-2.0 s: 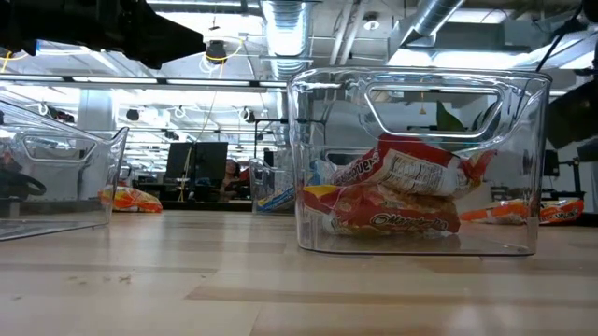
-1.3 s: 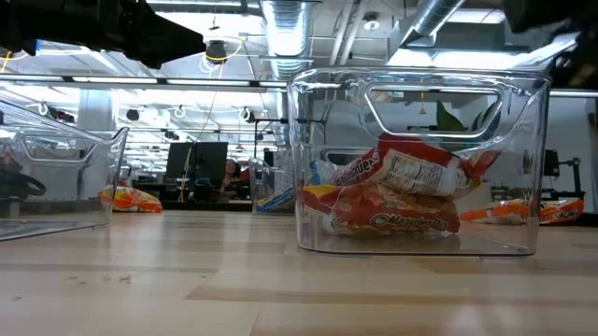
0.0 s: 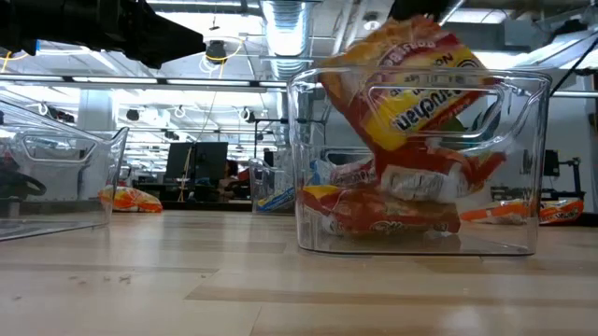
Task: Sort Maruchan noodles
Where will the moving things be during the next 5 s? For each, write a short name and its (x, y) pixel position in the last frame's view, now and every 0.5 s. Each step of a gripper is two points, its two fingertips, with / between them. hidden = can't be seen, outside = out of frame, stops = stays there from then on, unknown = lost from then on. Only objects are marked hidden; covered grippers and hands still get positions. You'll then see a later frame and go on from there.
red and yellow ramen packet: (406, 86) (409, 133) stops
orange ramen packet: (523, 211) (523, 211) (523, 211) (523, 211) (525, 211) (527, 210) (514, 197) (439, 146) (290, 58) (126, 52) (63, 90)
red and yellow ramen packet: (419, 174) (430, 185) stops
robot's left gripper: (205, 46)/(203, 39) (205, 47)/(203, 40) (203, 60)/(203, 56) (202, 67)/(202, 63) (202, 67)/(202, 63) (202, 67)/(202, 63) (202, 67)/(202, 63) (203, 65)/(202, 61) (185, 54)/(190, 53) (178, 52)/(183, 48) (178, 53)/(183, 50)
robot's right gripper: (398, 20)/(398, 22) (383, 73)/(382, 86) (422, 94)/(424, 95) (472, 154)/(484, 151) (478, 201)/(490, 192) (488, 220)/(496, 207) (492, 196)/(492, 196) (432, 110)/(432, 110) (295, 19)/(295, 19) outside outside

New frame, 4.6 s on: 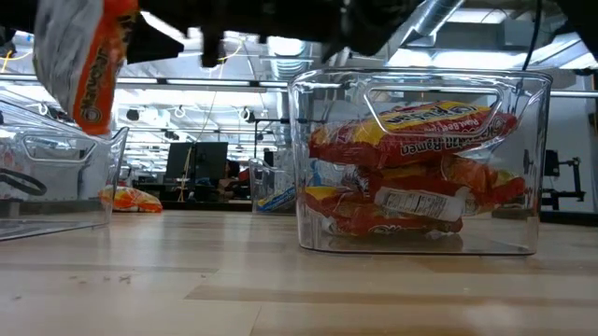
orange ramen packet: (82, 54) (55, 104) (29, 153) (2, 203) stops
orange ramen packet: (130, 200) (130, 200) (130, 200) (130, 200) (130, 200) (130, 200) (130, 200) (130, 200) (133, 201) (143, 197) (146, 201)
robot's left gripper: (178, 52)/(183, 48) (178, 53)/(183, 49) (178, 53)/(183, 50) (178, 58)/(183, 55) (177, 68)/(181, 65) (160, 136)/(172, 140) (119, 171)/(134, 178) (109, 182)/(124, 188) (112, 197)/(124, 204) (138, 179)/(138, 179) (146, 134)/(146, 134)
robot's right gripper: outside outside outside (136, 29)/(152, 55) (273, 56)/(284, 68) (319, 32)/(327, 50) (313, 57)/(323, 74) stops

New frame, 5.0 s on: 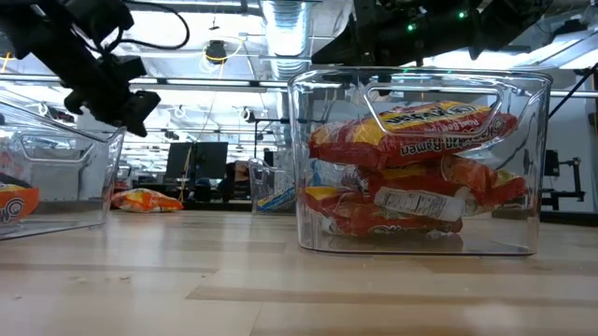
orange ramen packet: (146, 201) (146, 201) (146, 201) (146, 201) (146, 201) (146, 201) (146, 201) (155, 195) (167, 188) (199, 123) hidden
robot's left gripper: (146, 134)/(146, 134) (125, 169)/(134, 172) (126, 180)/(141, 183) (125, 184)/(141, 183) (124, 176)/(141, 176) (128, 178)/(145, 176) (130, 188)/(147, 188) (130, 205)/(141, 207) (156, 190)/(156, 190) (181, 123)/(181, 123) outside
robot's right gripper: (313, 59)/(323, 76) (313, 61)/(323, 78) (314, 65)/(324, 81) (314, 66)/(325, 82) (314, 68)/(325, 84) (314, 69)/(325, 84) (315, 72)/(326, 88) stops

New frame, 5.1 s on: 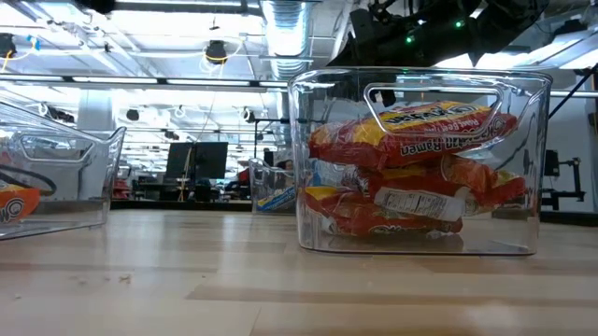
orange ramen packet: hidden hidden (11, 68) (11, 155) (33, 190) stops
robot's left gripper: outside outside outside outside (141, 41)/(125, 26) (186, 44)/(176, 33) (190, 50)/(181, 40) (190, 52)/(182, 43) (189, 58)/(181, 49) stops
robot's right gripper: (316, 78)/(327, 93) (316, 78)/(327, 93) (316, 78)/(328, 93) (316, 79)/(328, 94) (319, 71)/(330, 86) (379, 45)/(385, 66) outside outside outside outside (591, 24)/(590, 25)

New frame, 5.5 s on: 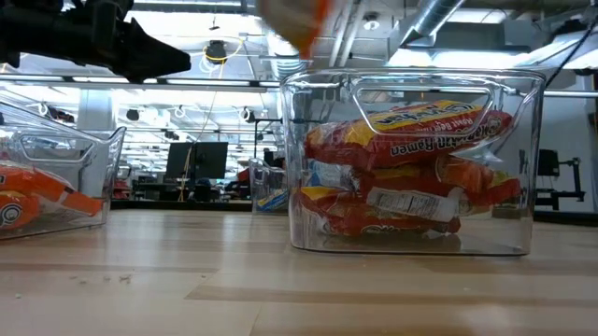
orange ramen packet: (293, 5) (172, 36) (50, 68) (6, 150) stops
robot's left gripper: (190, 64)/(190, 58) (190, 65)/(190, 60) (190, 67)/(189, 63) (187, 73)/(190, 70) (190, 66)/(187, 59) (180, 41)/(171, 30) (155, 51)/(155, 51) (149, 59)/(149, 59) (150, 66)/(150, 66) (150, 72)/(150, 72) (148, 84)/(148, 84)
robot's right gripper: outside outside outside outside/(98, 31) (292, 100)/(286, 112) (368, 81)/(367, 87) (375, 46)/(375, 57) (405, 59)/(402, 68) (442, 92)/(442, 94) (459, 107)/(458, 108) (466, 127)/(464, 129)

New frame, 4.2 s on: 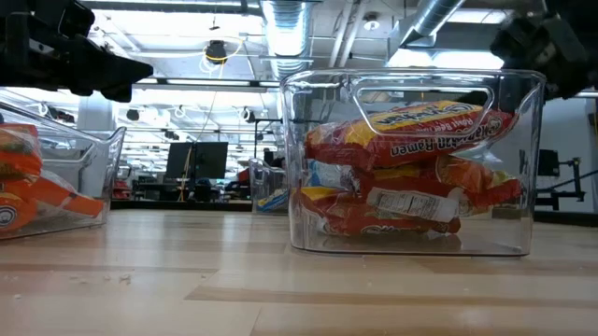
robot's left gripper: (150, 70)/(150, 70) (149, 77)/(149, 77) (148, 84)/(148, 84) stops
robot's right gripper: (452, 104)/(452, 104) (460, 107)/(460, 107) (466, 127)/(464, 129) (467, 108)/(465, 110) (473, 66)/(471, 70) (473, 79)/(471, 83) stops

